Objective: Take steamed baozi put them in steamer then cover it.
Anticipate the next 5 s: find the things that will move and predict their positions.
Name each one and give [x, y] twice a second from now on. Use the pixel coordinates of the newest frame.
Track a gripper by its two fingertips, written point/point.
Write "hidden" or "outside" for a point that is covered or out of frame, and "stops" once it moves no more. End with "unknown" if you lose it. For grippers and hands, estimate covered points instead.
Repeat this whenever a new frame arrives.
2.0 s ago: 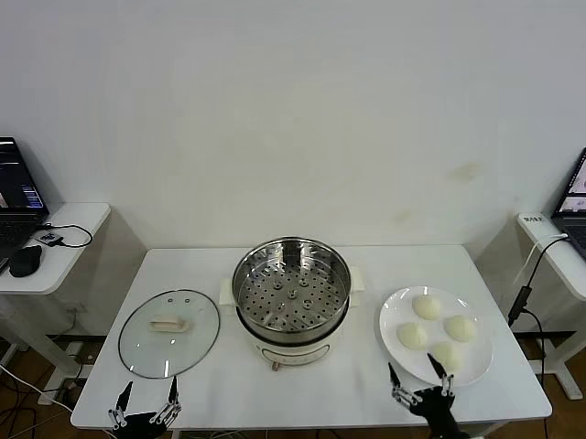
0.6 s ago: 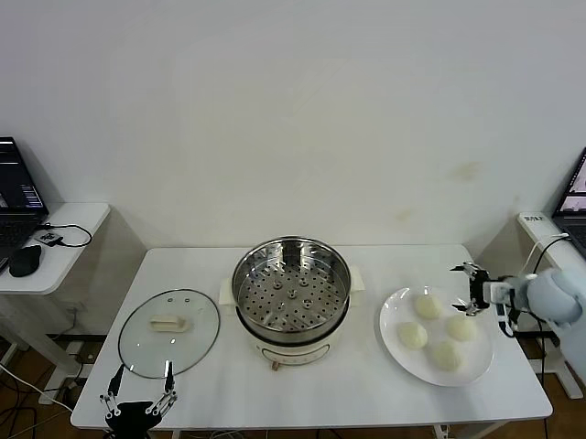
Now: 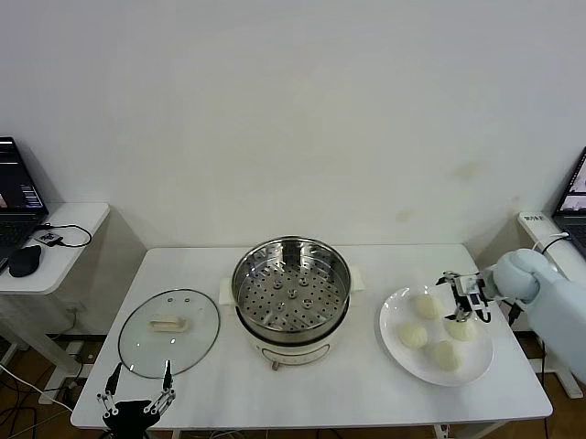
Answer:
white baozi: [428, 306] [428, 306] [428, 306] [430, 299] [415, 271] [366, 233] [302, 245] [284, 262] [287, 265] stops
robot's left gripper: [118, 363]/[165, 361] [113, 364]/[160, 361] [112, 364]/[159, 361] [111, 364]/[159, 361] [115, 359]/[162, 356] [111, 352]/[158, 350] [106, 353]/[153, 350] [104, 355]/[151, 351] [105, 355]/[152, 351] [104, 355]/[151, 351] [112, 351]/[158, 349]
robot's right gripper: [432, 291]/[440, 322] [426, 295]/[433, 322] [428, 298]/[434, 320] [429, 291]/[434, 312] [413, 247]/[418, 269] [339, 218]/[347, 241] [284, 249]/[299, 267] [281, 259]/[300, 271] [276, 257]/[303, 272] [308, 232]/[332, 258] [389, 261]/[405, 295]

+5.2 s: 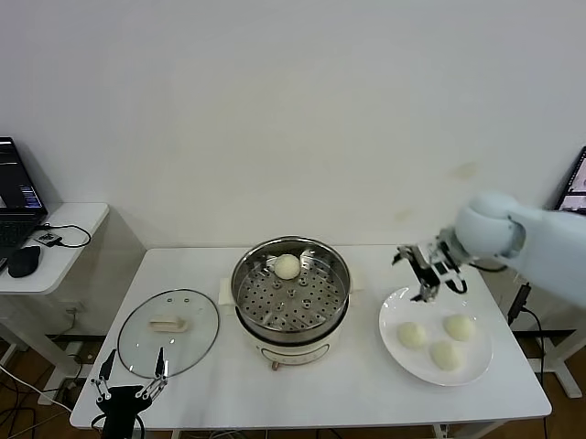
white baozi: [412, 335] [412, 335] [412, 335] [412, 335] [413, 326] [409, 288] [358, 249] [298, 256] [266, 281] [262, 290] [262, 291]
robot's left gripper: [113, 350]/[159, 348] [107, 353]/[154, 351] [104, 353]/[151, 351] [101, 354]/[148, 351] [101, 353]/[148, 350] [104, 347]/[151, 345] [99, 341]/[147, 339] [91, 341]/[139, 338] stops
robot's right gripper: [404, 279]/[418, 314] [417, 312]/[429, 344] [416, 324]/[425, 354] [410, 327]/[417, 350] [412, 319]/[418, 339] [410, 272]/[414, 292] [341, 228]/[345, 251] [279, 255]/[282, 277] [264, 277]/[267, 298] [262, 272]/[266, 304] [293, 251]/[301, 286]

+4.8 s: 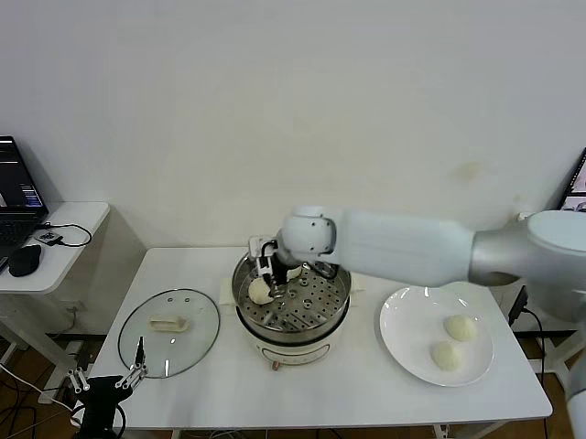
white baozi: [446, 356] [446, 356] [446, 356] [446, 356] [446, 356] [446, 356] [444, 348] [433, 302] [373, 262] [308, 268] [283, 300]
robot's right gripper: [273, 258]/[277, 293] [340, 253]/[352, 288] [422, 282]/[434, 319] [449, 323]/[460, 359] [446, 340]/[456, 373] [444, 346]/[452, 372] [443, 340]/[449, 361] [429, 288]/[433, 309] [359, 237]/[365, 259] [295, 269]/[307, 288] [275, 300]/[293, 314]

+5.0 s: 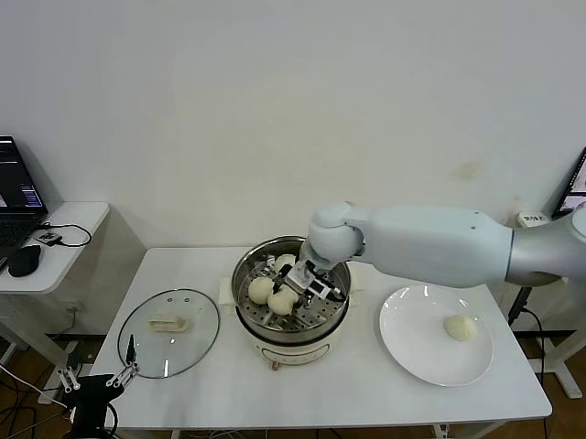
white baozi: [461, 327] [461, 327] [461, 327] [461, 327] [461, 327] [461, 327] [461, 327] [461, 327] [457, 326] [460, 317] [437, 269]
robot's left gripper: [80, 340]/[129, 335] [82, 340]/[131, 336] [82, 341]/[131, 336] [81, 337]/[130, 333] [90, 333]/[138, 331] [91, 336]/[139, 334] [87, 339]/[136, 337] [86, 339]/[134, 337] [85, 339]/[133, 337] [84, 338]/[133, 336] [90, 334]/[138, 332]
robot's right gripper: [275, 300]/[293, 314] [276, 310]/[298, 321] [272, 301]/[305, 317] [305, 264]/[333, 291] [398, 266]/[412, 300] [449, 297]/[457, 332] [466, 311]/[473, 345] [466, 314]/[471, 344] [461, 317]/[464, 340] [462, 308]/[465, 328] [432, 257]/[434, 278]

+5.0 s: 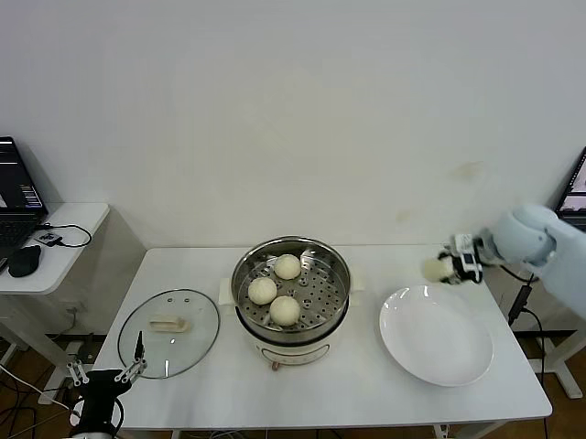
white baozi: [437, 269] [365, 243] [319, 267] [312, 282] stops
robot's left gripper: [90, 334]/[138, 332] [88, 334]/[137, 331] [85, 335]/[134, 331] [84, 335]/[133, 331] [83, 335]/[132, 332] [86, 333]/[134, 330] [93, 334]/[141, 331] [104, 331]/[147, 339] [138, 324]/[154, 344] [149, 309]/[155, 329] [157, 299]/[162, 319]
robot's right gripper: [432, 257]/[434, 278] [358, 237]/[359, 259] [323, 261]/[324, 283] [317, 274]/[318, 295] [318, 266]/[318, 297] [327, 242]/[322, 277] [351, 214]/[327, 243] [449, 246]/[410, 256] [510, 298]/[466, 297] [522, 317]/[477, 313] [526, 326]/[480, 322]

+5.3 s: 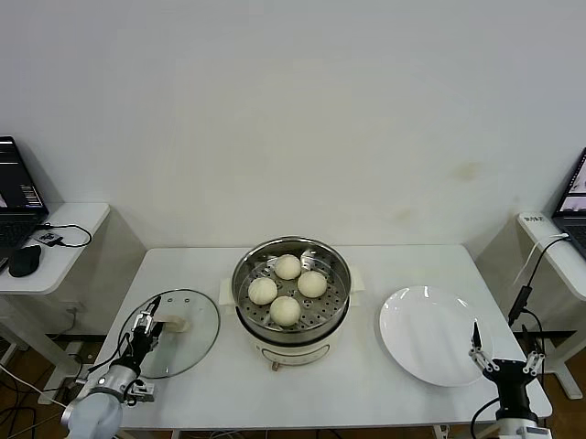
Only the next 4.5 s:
glass lid with cream handle: [169, 334] [170, 333] [167, 330] [159, 326] [151, 322] [180, 309] [209, 296] [239, 284] [271, 277] [290, 282]
robot's left gripper: [159, 296]/[163, 317] [159, 291]/[164, 312] [164, 297]/[167, 310] [168, 305]/[168, 307] [150, 293]/[151, 295] [126, 277]/[127, 279] [180, 260]/[181, 262] [234, 249]/[235, 252] [270, 241]/[270, 244] [290, 244]/[290, 247]
robot's right gripper: [526, 328]/[480, 324] [523, 330]/[478, 326] [522, 331]/[477, 327] [522, 332]/[476, 328] [513, 330]/[468, 328] [502, 327]/[458, 327] [492, 328]/[449, 329] [473, 331]/[431, 334] [464, 336]/[423, 340] [461, 339]/[421, 344]

